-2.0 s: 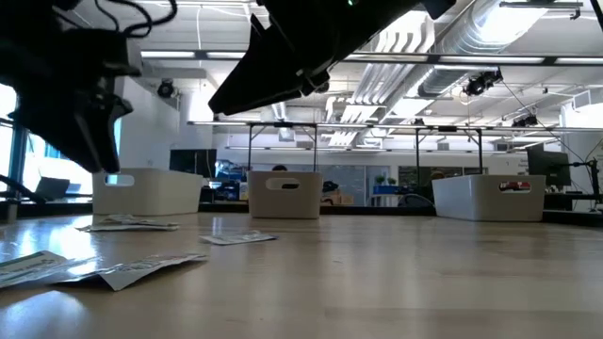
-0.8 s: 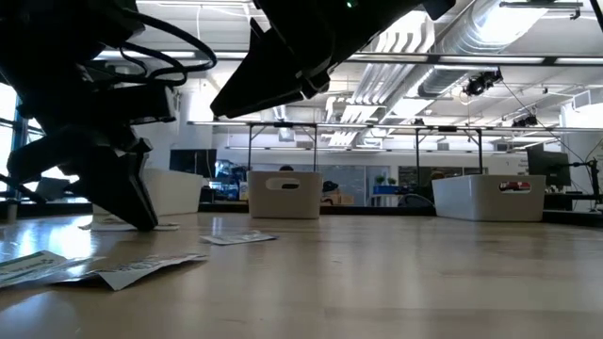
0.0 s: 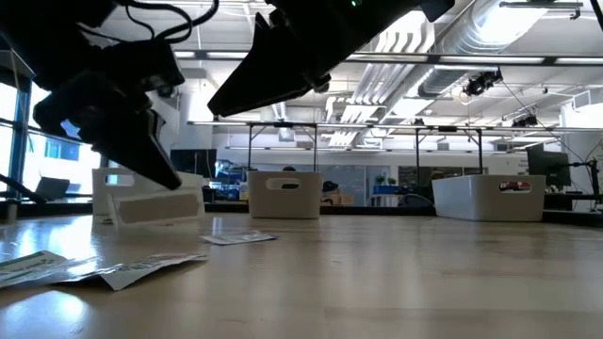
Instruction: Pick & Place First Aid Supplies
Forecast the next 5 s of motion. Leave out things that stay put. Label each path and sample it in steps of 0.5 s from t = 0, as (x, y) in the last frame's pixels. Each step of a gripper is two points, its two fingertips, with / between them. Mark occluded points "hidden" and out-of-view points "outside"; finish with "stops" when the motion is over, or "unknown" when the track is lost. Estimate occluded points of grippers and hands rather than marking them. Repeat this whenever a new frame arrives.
large beige bandage packet: (156, 207) (156, 225) (155, 229) (160, 228) (170, 220) (193, 181) (203, 150) (203, 147) (249, 124) (285, 124) (287, 162)
robot's left gripper: (175, 181)/(175, 181) (160, 170)/(159, 170) (180, 201)/(174, 204) (189, 224)/(183, 230) (193, 237)/(192, 238) (233, 152)/(233, 152) (242, 121)/(242, 121) (235, 123)/(235, 123) (228, 116)/(219, 107) (182, 109)/(173, 106) (181, 116)/(179, 115)
robot's right gripper: (211, 108)/(218, 110) (207, 152)/(218, 145) (208, 153)/(221, 148) (211, 145)/(223, 138) (225, 157)/(235, 147) (248, 153)/(256, 138) (233, 151)/(240, 142) (235, 146)/(237, 144) (257, 134)/(258, 134) (306, 116)/(306, 116) (298, 157)/(298, 157)

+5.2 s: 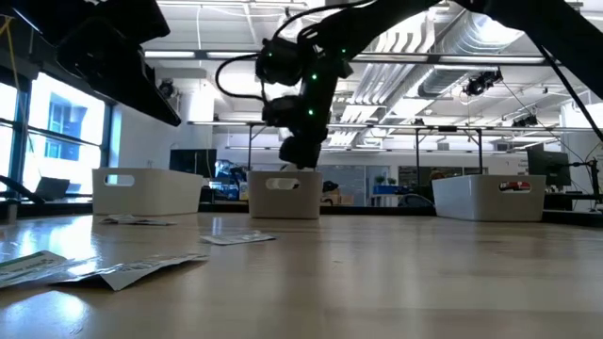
green-printed bandage packet: (30, 269) (30, 269) (30, 269) (30, 269) (32, 270) (33, 272) (155, 252) (208, 243) (203, 244) (215, 239) (240, 201)
red-printed white sachet: (132, 269) (132, 269) (132, 269) (132, 269) (132, 269) (132, 269) (138, 268) (141, 267) (138, 262) stops
small white sachet: (238, 238) (238, 238) (238, 238) (238, 238) (238, 238) (238, 238) (240, 238) (252, 235) stops
robot's left gripper: (178, 119)/(174, 117) (177, 120)/(173, 116) (177, 120)/(173, 116) (180, 118)/(177, 116) (180, 118)/(179, 114) (185, 113)/(186, 108) (183, 117)/(185, 111) (180, 122)/(182, 117) stops
robot's right gripper: (301, 167)/(301, 167) (297, 162)/(300, 155) (218, 130)/(220, 130) (127, 109)/(128, 114) (36, 162)/(46, 165) (14, 272)/(15, 261) (162, 254)/(159, 243) (178, 200)/(171, 198) (175, 256)/(169, 246) (174, 253)/(173, 250) (170, 197)/(170, 197)

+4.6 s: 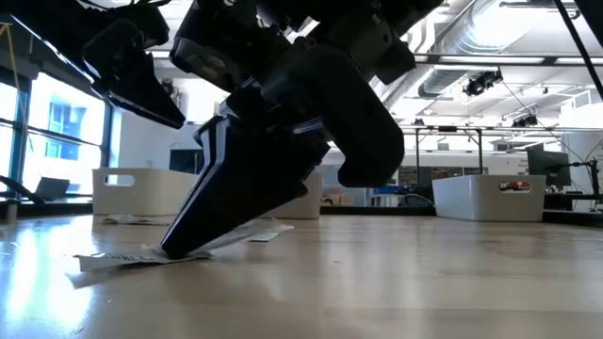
green-printed bandage packet: (219, 237) (245, 192) (281, 178) (283, 166) (285, 153) hidden hidden hidden hidden hidden hidden
robot's left gripper: (181, 122)/(183, 117) (180, 123)/(181, 117) (173, 128)/(173, 122) (164, 136)/(163, 131) (168, 133)/(167, 127) (168, 133)/(168, 127) (154, 129)/(152, 120) (10, 182)/outside outside (42, 218)/(42, 218) (106, 211)/(106, 211)
robot's right gripper: (172, 249)/(171, 248) (200, 191)/(200, 190) (264, 172)/(264, 171) (259, 116)/(259, 116) (255, 126)/(255, 126) (274, 169)/(276, 169) (254, 103)/(258, 109) (244, 75)/(248, 81) (242, 62)/(246, 67) stops

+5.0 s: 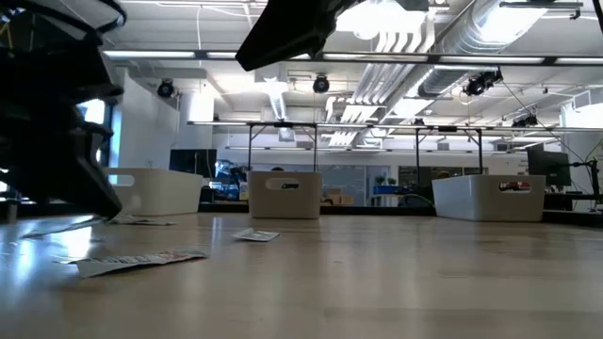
white bandage packet: (68, 226) (172, 161) (186, 137) (188, 135) (194, 140) (247, 117) (284, 136) (295, 160) hidden hidden hidden
robot's left gripper: (112, 207)/(112, 207) (194, 141)/(194, 141) (205, 117)/(205, 117) (207, 114)/(207, 114) (210, 95)/(211, 97) (172, 119)/(172, 126) (147, 157)/(145, 165) (152, 158)/(150, 165) (164, 151)/(160, 157) (46, 119)/outside outside
robot's right gripper: (238, 60)/(242, 65) (235, 106)/(242, 105) (208, 103)/(224, 110) (211, 109)/(220, 113) (216, 114)/(216, 114) (262, 100)/(262, 100) (289, 130)/(289, 130) (296, 172)/(297, 172) (289, 168)/(297, 169) (276, 129)/(284, 130) (270, 109)/(277, 109)

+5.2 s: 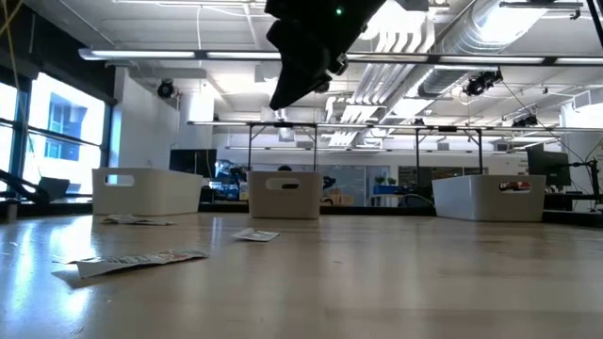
white bandage packet: hidden hidden hidden hidden hidden hidden hidden (113, 236) (158, 228) (147, 226) (147, 226)
robot's left gripper: outside outside outside outside outside outside outside (142, 215)/(131, 239) (166, 188)/(163, 203) (126, 84)/(122, 82) (128, 87)/(127, 85)
robot's right gripper: (273, 108)/(280, 106) (272, 109)/(280, 107) (271, 108)/(279, 107) (271, 109)/(279, 107) (265, 106)/(273, 106) (260, 104)/(267, 106) (259, 104)/(267, 106) (247, 95)/(254, 99) (233, 184)/(237, 180) (140, 167)/(152, 168) (102, 200)/(117, 198)

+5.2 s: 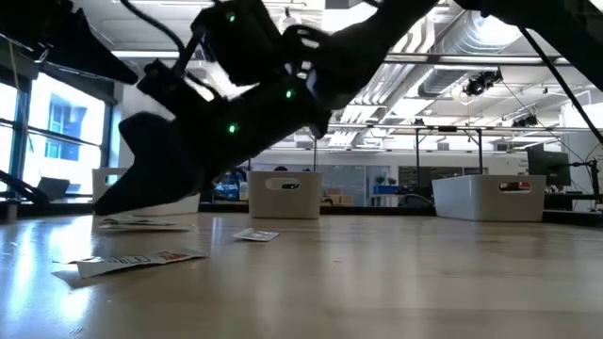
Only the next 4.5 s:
white bandage packet: (147, 226) (149, 223) (209, 167) (253, 142) (272, 165) (287, 183) hidden hidden hidden hidden
robot's left gripper: (135, 75)/(137, 74) (136, 73)/(138, 72) (135, 77)/(136, 74) (135, 75)/(137, 72) (136, 74)/(138, 71) (135, 75)/(137, 73) (136, 76)/(137, 72) (139, 71)/(141, 64) stops
robot's right gripper: (103, 207)/(116, 203) (127, 230)/(137, 225) (146, 171)/(146, 171) (235, 120)/(236, 120) (263, 158)/(263, 158) (266, 168)/(272, 170) (300, 53)/(301, 60) (303, 13)/(297, 24) (247, 158)/(252, 156) (244, 212)/(240, 205)

